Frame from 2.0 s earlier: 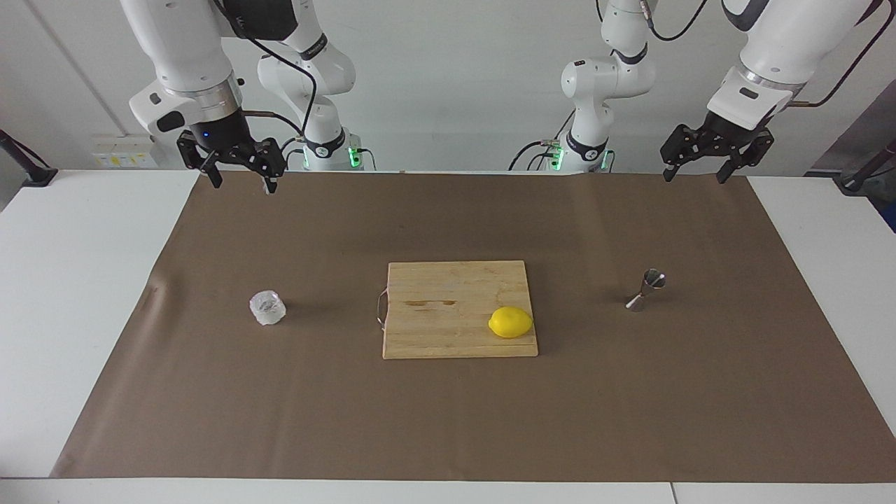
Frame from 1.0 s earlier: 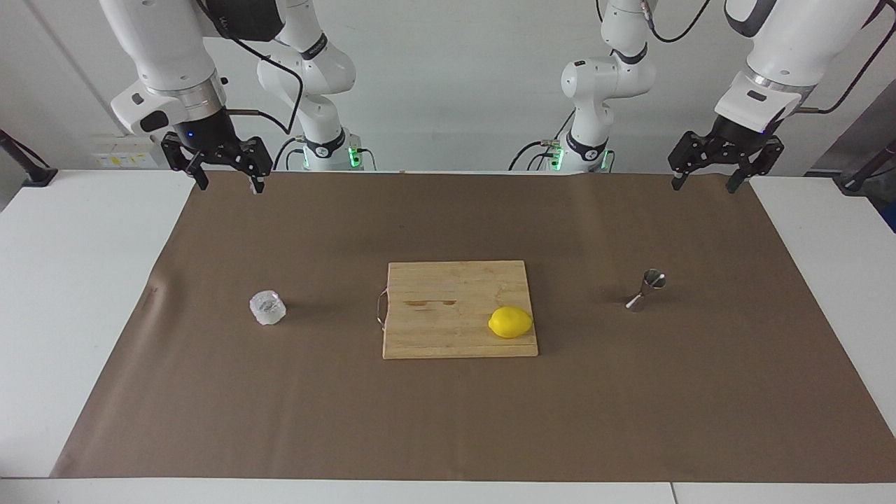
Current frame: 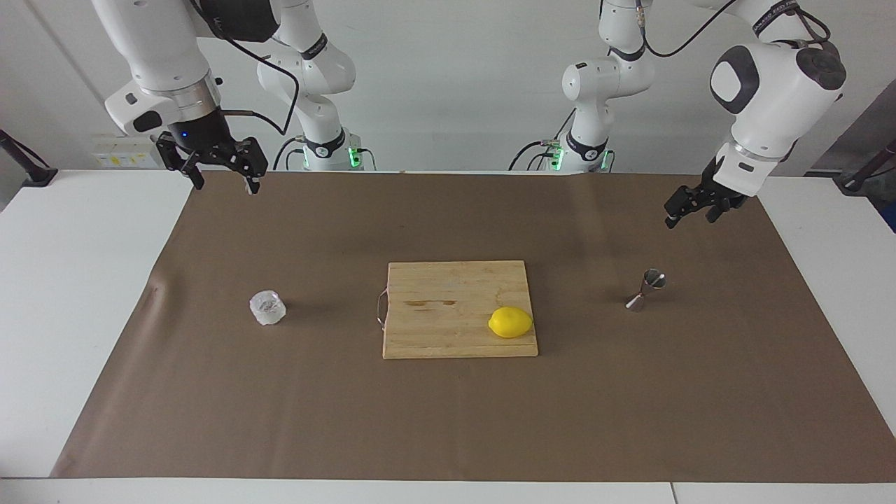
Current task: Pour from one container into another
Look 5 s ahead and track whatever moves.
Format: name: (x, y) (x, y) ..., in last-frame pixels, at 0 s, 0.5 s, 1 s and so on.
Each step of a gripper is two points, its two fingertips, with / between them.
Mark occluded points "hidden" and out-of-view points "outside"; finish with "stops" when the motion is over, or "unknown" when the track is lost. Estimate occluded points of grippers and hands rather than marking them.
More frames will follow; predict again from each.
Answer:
metal jigger: (645, 290) (645, 290) (645, 290) (645, 290) (645, 290) (645, 290) (645, 290) (645, 291) (642, 290) (627, 284) (576, 270)
robot's left gripper: (672, 224)/(709, 218) (659, 238)/(668, 216) (681, 271)/(659, 239) (688, 284)/(653, 257) (685, 287)/(649, 262) (678, 290)/(642, 265) (674, 290)/(639, 266) (667, 289)/(641, 271) (662, 288)/(644, 275) (654, 283)/(636, 268) (592, 267)/(578, 248)

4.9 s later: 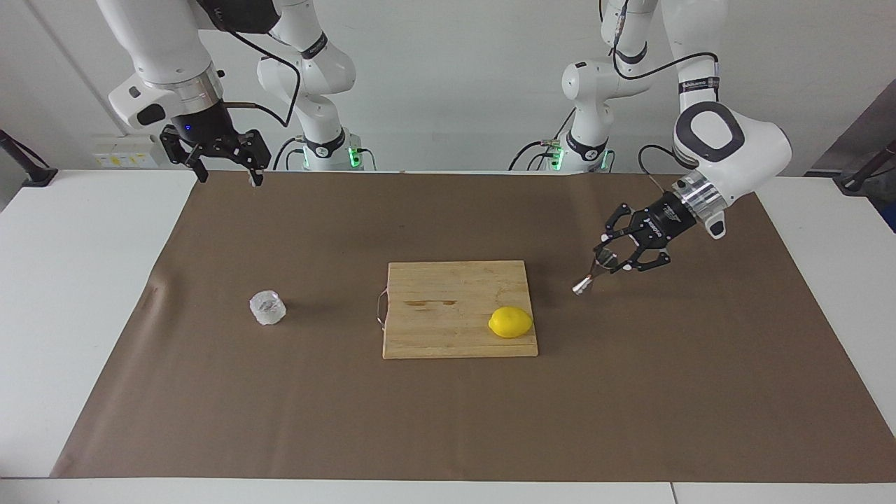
metal jigger: (595, 273) (517, 259) (451, 258) (436, 269) (430, 277) stops
robot's left gripper: (613, 272)/(598, 253) (533, 255)/(520, 235) (463, 253)/(449, 236) (446, 265)/(431, 250) (439, 274)/(424, 260) (437, 276)/(421, 262) (443, 275)/(414, 248) (450, 263)/(425, 230) (470, 256)/(461, 224) (541, 245)/(544, 222) (618, 256)/(649, 246)

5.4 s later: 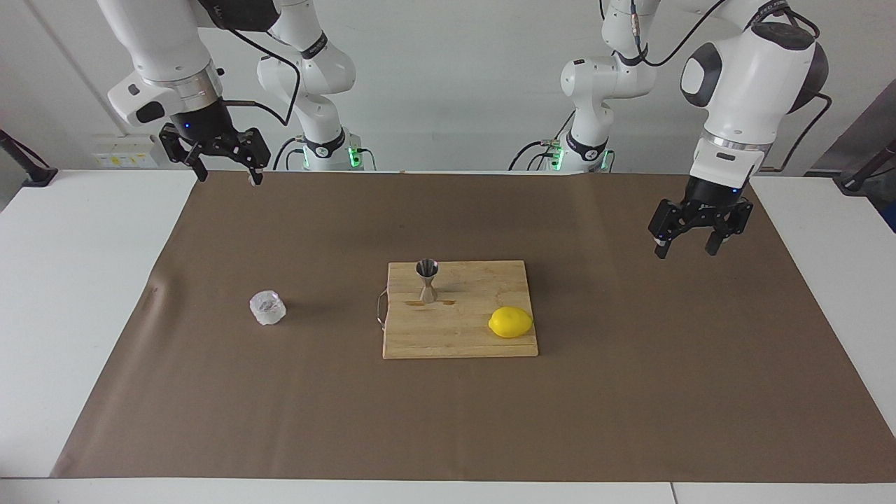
small clear glass: (267, 307) (267, 307) (267, 307) (267, 307) (267, 307) (267, 307) (268, 307) (269, 306) (272, 304) (280, 302) (305, 291)
robot's left gripper: (663, 255)/(710, 251) (661, 206)/(711, 205) (681, 185)/(727, 183) stops
robot's right gripper: (206, 177)/(257, 180) (205, 151)/(257, 154) (207, 167)/(257, 168) (220, 218)/(268, 208) (218, 286)/(250, 257) (247, 311)/(260, 278) (261, 319)/(267, 286) (266, 325)/(272, 296) (270, 322)/(275, 305) (277, 320)/(283, 302) (292, 311)/(299, 293)

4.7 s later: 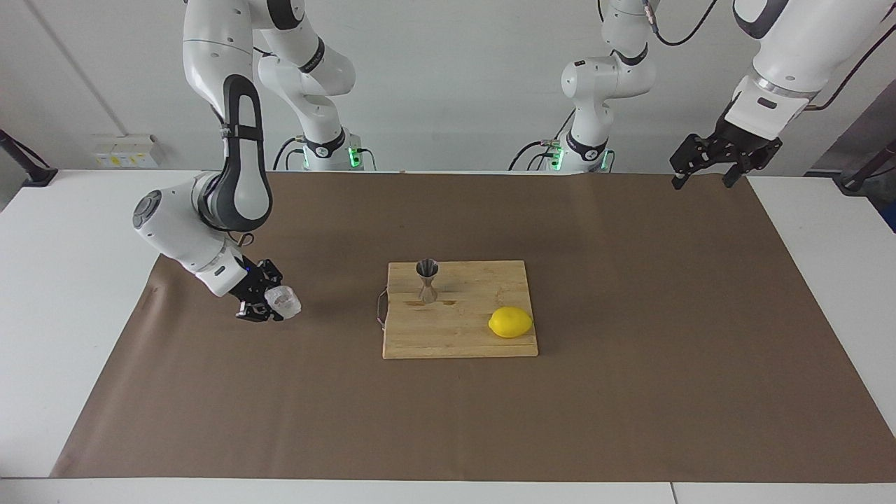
small clear glass: (283, 301) (316, 286) (354, 271) (390, 256) (397, 258) (402, 260) stops
robot's right gripper: (281, 319)/(287, 301) (302, 304)/(310, 286) (350, 288)/(357, 271) (376, 273)/(380, 256) (388, 275)/(388, 258) (395, 277)/(392, 262) (398, 279)/(393, 264) (405, 279)/(398, 264) (404, 283)/(395, 269) stops

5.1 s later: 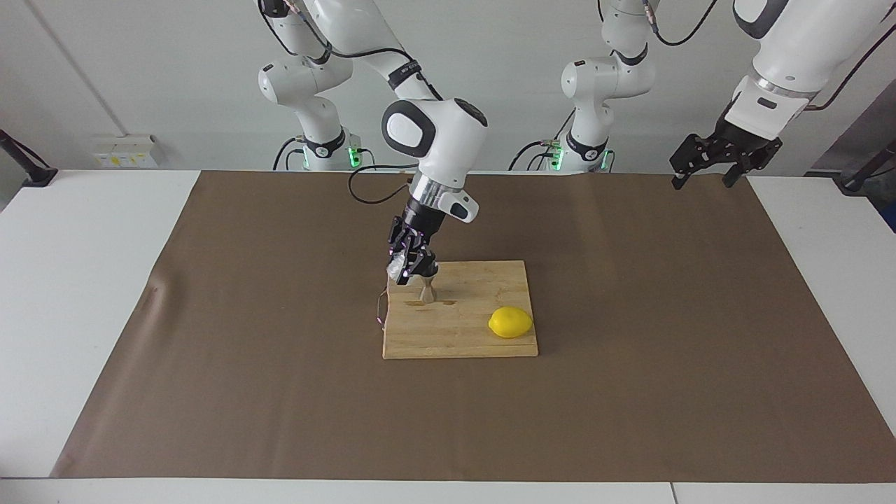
small clear glass: (406, 266) (406, 265) (405, 263) (405, 261) (407, 260) (407, 259) (400, 258) (377, 259) (336, 266) (291, 272) (254, 273)
robot's right gripper: (402, 283)/(393, 269) (402, 282)/(393, 268) (400, 281)/(391, 267) (403, 279)/(393, 265) (403, 278)/(395, 265) (404, 275)/(399, 262) (391, 272)/(391, 257) (370, 274)/(371, 256) (330, 280)/(333, 261) (287, 288)/(289, 269) (248, 290)/(250, 273)

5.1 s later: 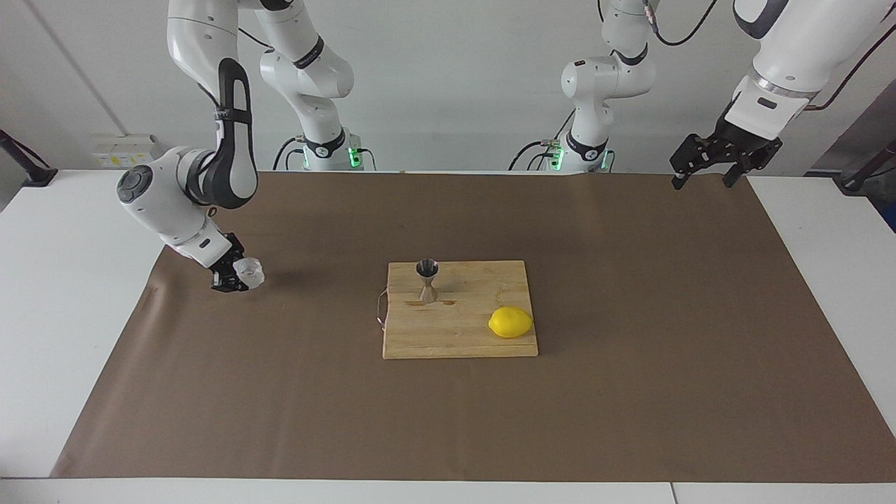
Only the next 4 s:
robot's right gripper: (245, 290)/(248, 273) (241, 290)/(245, 261) (228, 263)/(241, 230) (262, 231)/(285, 197) (254, 207)/(297, 180) (246, 182)/(300, 173) (248, 171)/(299, 172) (232, 171)/(282, 174) (231, 170)/(281, 174)

